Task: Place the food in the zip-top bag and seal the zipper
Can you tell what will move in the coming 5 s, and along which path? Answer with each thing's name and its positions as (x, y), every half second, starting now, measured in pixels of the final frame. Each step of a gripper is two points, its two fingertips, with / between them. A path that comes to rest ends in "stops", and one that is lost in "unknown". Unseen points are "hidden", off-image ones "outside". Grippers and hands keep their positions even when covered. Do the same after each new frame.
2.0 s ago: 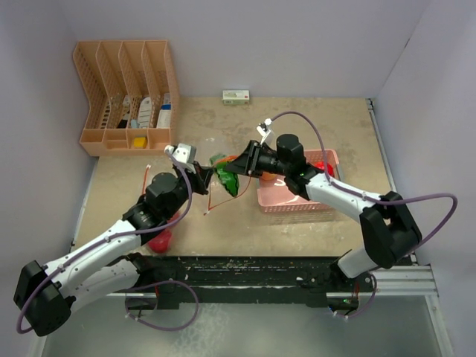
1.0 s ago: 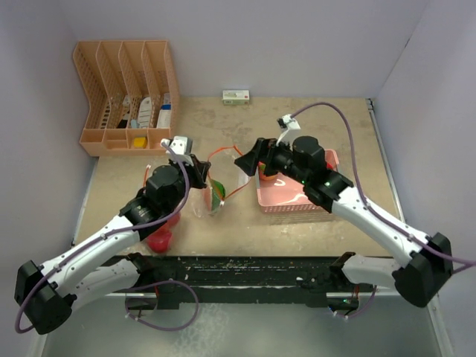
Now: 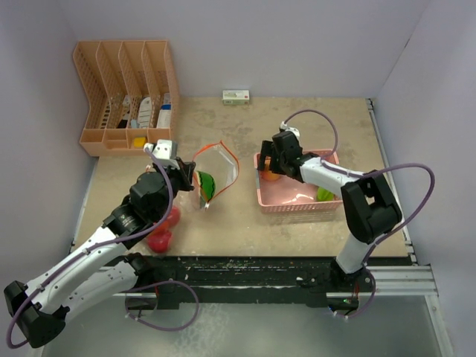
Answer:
clear zip-top bag with orange zipper: (211, 177) (213, 177) (216, 182) (217, 184) (217, 184) (219, 184) (218, 184) (220, 186) stops
watermelon slice with green rind: (204, 187) (205, 187) (206, 194) (207, 195) (206, 199) (208, 196) (206, 195) (207, 198) (206, 199) (205, 201) (205, 203)
orange peach: (271, 172) (274, 174) (256, 150) (227, 164) (219, 183) (220, 187) (218, 187) (220, 190) stops
red apple: hidden hidden hidden (322, 170) (322, 170) hidden (318, 173) (314, 172) (308, 172) (249, 161) (219, 167)
robot's left gripper: (193, 162)/(193, 162) (194, 162)/(194, 162) (202, 165)/(202, 165) (206, 165)/(206, 165) (206, 165)/(206, 165) (204, 164)/(204, 164) (203, 165)/(203, 165) (204, 167)/(204, 167) stops
robot's right gripper: (260, 166)/(283, 169) (264, 170)/(283, 172) (248, 154)/(265, 149) (216, 169)/(230, 161) (211, 171)/(231, 161) (266, 151)/(292, 153) (306, 162)/(330, 170) (305, 168)/(327, 174) (299, 170)/(319, 175) (240, 166)/(257, 162) (212, 176)/(228, 170)

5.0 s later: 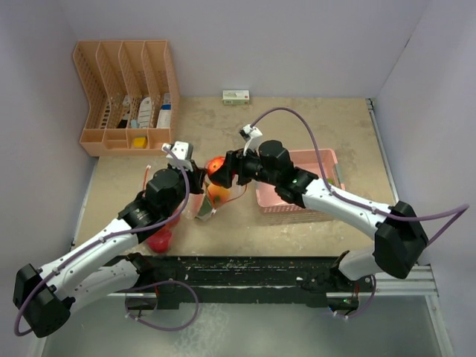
clear zip-top bag with orange zipper: (217, 188) (217, 188) (218, 187) (221, 182) (223, 175) (217, 177) (213, 179) stops
watermelon slice with green rind: (205, 203) (203, 200) (201, 198) (214, 185) (230, 170) (216, 178) (206, 183) stops
orange peach: (218, 193) (219, 191) (219, 189) (219, 182) (219, 173) (207, 177) (200, 180) stops
red apple: (217, 167) (225, 178) (233, 191) (231, 194) (228, 194) (213, 199) (203, 202) stops
light green starfruit: (324, 190) (324, 190) (324, 190) (324, 190) (324, 191) (324, 191) (324, 191) (324, 191) (316, 184) (292, 163) (269, 141)
robot's left gripper: (206, 169)/(206, 169) (206, 168)/(206, 168) (206, 165)/(206, 165) (206, 164)/(206, 164) (199, 166)/(199, 166) (190, 162)/(190, 162) (198, 166)/(198, 166) (197, 166)/(197, 166) (198, 167)/(198, 167) (200, 169)/(200, 169) (202, 169)/(202, 169)
robot's right gripper: (212, 176)/(228, 169) (213, 172)/(234, 165) (232, 176)/(253, 171) (241, 177)/(241, 177) (236, 140)/(236, 140) (241, 161)/(260, 155) (288, 162)/(315, 166) (306, 183)/(330, 192) (312, 190)/(324, 194) (307, 179)/(318, 182) (263, 158)/(272, 157)

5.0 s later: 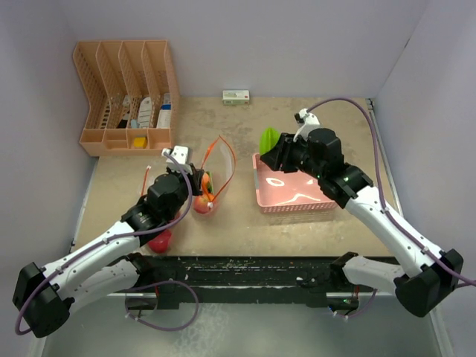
clear zip-top bag with orange zipper: (212, 178) (216, 183) (213, 184) (213, 182) (214, 182) (216, 184) (220, 186) (226, 189) (237, 182) (247, 175) (245, 173)
watermelon slice with green rind: (206, 184) (208, 184) (207, 185) (207, 185) (207, 185) (209, 185) (212, 185) (221, 185) (226, 182) (231, 178) (230, 178)
orange peach: (201, 181) (203, 179) (202, 181) (203, 181) (203, 181) (205, 181) (207, 180) (217, 180) (232, 172) (246, 164) (245, 162)
red apple: (204, 203) (206, 202) (205, 204) (203, 204) (204, 204) (204, 204) (206, 204) (208, 204) (221, 198) (233, 192) (232, 191)
light green starfruit: (269, 141) (221, 146) (220, 152) (222, 159) (222, 166) (223, 175) (225, 186) (230, 197) (240, 189) (248, 182) (247, 180)
robot's left gripper: (202, 169)/(202, 169) (202, 165)/(202, 165) (200, 166)/(200, 166) (202, 165)/(202, 165) (202, 165)/(202, 165) (202, 165)/(202, 165) (203, 166)/(203, 166) (214, 167)/(214, 167) (222, 173)/(225, 174) (209, 173)/(227, 193) (216, 180)/(233, 200)
robot's right gripper: (262, 157)/(272, 156) (216, 162)/(223, 159) (216, 169)/(224, 166) (219, 174)/(227, 169) (216, 182)/(224, 177) (213, 186)/(232, 177) (223, 168)/(247, 159) (241, 171)/(255, 166) (253, 161)/(253, 161) (273, 146)/(273, 146) (266, 138)/(266, 138)

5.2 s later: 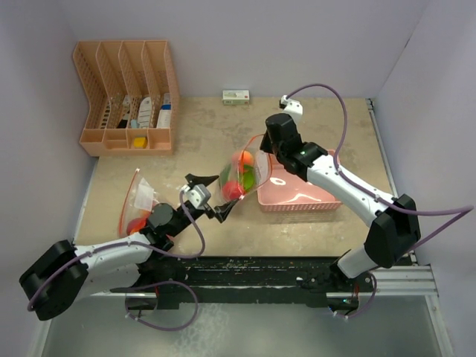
clear zip-top bag with orange zipper: (244, 172) (242, 172) (241, 169) (241, 168) (242, 167) (239, 173) (232, 192) (233, 204) (237, 212) stops
watermelon slice with green rind: (229, 178) (228, 177) (229, 174) (229, 174) (230, 173) (229, 181) (223, 206) (223, 215) (227, 222) stops
orange peach: (244, 161) (239, 159) (239, 155) (240, 154) (240, 154) (241, 163) (240, 191) (239, 201) (242, 207) stops
red apple: (232, 190) (235, 191) (235, 189) (235, 188) (236, 188) (228, 191) (207, 204) (212, 215) (222, 223) stops
light green starfruit: (246, 178) (246, 176) (246, 173) (247, 172) (247, 172) (243, 181) (229, 210) (231, 219) (238, 224) stops
robot's left gripper: (220, 176)/(238, 198) (229, 180)/(247, 203) (236, 187)/(252, 210) (241, 185)/(258, 205) (245, 181)/(257, 193) (238, 182)/(239, 183) (208, 178)/(210, 179) (219, 199)/(220, 201) (226, 208)/(227, 209) (223, 207)/(224, 209) (220, 204)/(221, 206)
robot's right gripper: (265, 138)/(265, 138) (263, 136)/(263, 137) (259, 131)/(259, 131) (257, 130)/(257, 130) (255, 129)/(255, 129) (258, 131)/(258, 131) (268, 154)/(282, 151) (232, 175)/(236, 159) (227, 201)/(224, 184) (225, 222)/(219, 206) (223, 205)/(223, 205)

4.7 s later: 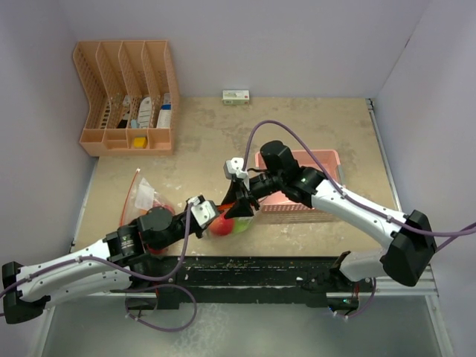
clear zip-top bag with orange zipper: (235, 213) (234, 212) (235, 212) (236, 211) (235, 211) (234, 209) (237, 208) (237, 208) (236, 208) (229, 210) (227, 199)
watermelon slice with green rind: (226, 222) (224, 221) (224, 221) (223, 222) (223, 221) (222, 221) (222, 222) (222, 222) (222, 222) (214, 224) (212, 213)
red apple: (221, 224) (220, 220) (220, 219) (221, 217) (219, 216) (218, 218) (218, 221) (218, 220) (217, 220) (211, 219) (213, 205)
light green starfruit: (238, 225) (236, 224) (237, 224) (237, 225) (236, 224) (236, 224) (237, 226) (237, 226) (237, 225) (228, 227) (226, 217)
robot's left gripper: (223, 207)/(223, 208) (217, 200)/(222, 207) (208, 197)/(217, 208) (210, 190)/(217, 197) (215, 193)/(215, 193) (212, 197)/(212, 197) (216, 203)/(216, 203) (216, 203)/(216, 203) (214, 202)/(214, 202) (203, 197)/(203, 197) (187, 180)/(187, 180)
robot's right gripper: (224, 217)/(221, 206) (224, 200)/(224, 200) (226, 195)/(226, 195) (226, 196)/(226, 196) (226, 196)/(226, 195) (223, 201)/(221, 184) (211, 207)/(206, 195) (208, 207)/(204, 197) (207, 203)/(206, 202) (222, 192)/(222, 190) (235, 177)/(236, 176)

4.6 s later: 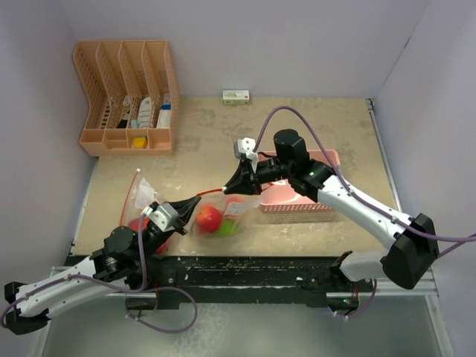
clear zip-top bag with orange zipper: (227, 210) (227, 197) (227, 184) (235, 188) (237, 196) (239, 198) (239, 201) (237, 201) (216, 192) stops
watermelon slice with green rind: (213, 225) (212, 210) (213, 197) (227, 201) (230, 210) (232, 213) (231, 216) (227, 213) (207, 200) stops
orange peach: (235, 206) (239, 200) (243, 195) (251, 199) (252, 206) (254, 209) (255, 211) (252, 207) (231, 190) (227, 186) (226, 185)
red apple: (209, 219) (214, 201) (219, 185) (223, 188) (225, 198) (225, 202) (224, 204) (221, 201) (202, 192) (200, 193) (201, 196)
light green starfruit: (226, 227) (226, 215) (226, 203) (235, 206) (239, 216) (241, 219) (242, 221) (237, 217) (215, 202) stops
robot's left gripper: (200, 195)/(200, 195) (184, 175)/(184, 175) (164, 160)/(164, 160) (198, 167)/(221, 186) (224, 159)/(238, 185) (237, 161)/(241, 191) (239, 176)/(239, 202) (236, 181)/(236, 181) (213, 169)/(213, 169) (207, 169)/(207, 169) (197, 149)/(217, 171)
robot's right gripper: (224, 190)/(224, 188) (238, 174)/(239, 173) (252, 170)/(253, 169) (248, 175)/(249, 173) (245, 180)/(246, 179) (245, 182)/(246, 181) (245, 185)/(246, 183) (245, 184)/(246, 182) (248, 175)/(249, 173) (251, 171)/(261, 160) (250, 161)/(274, 151)

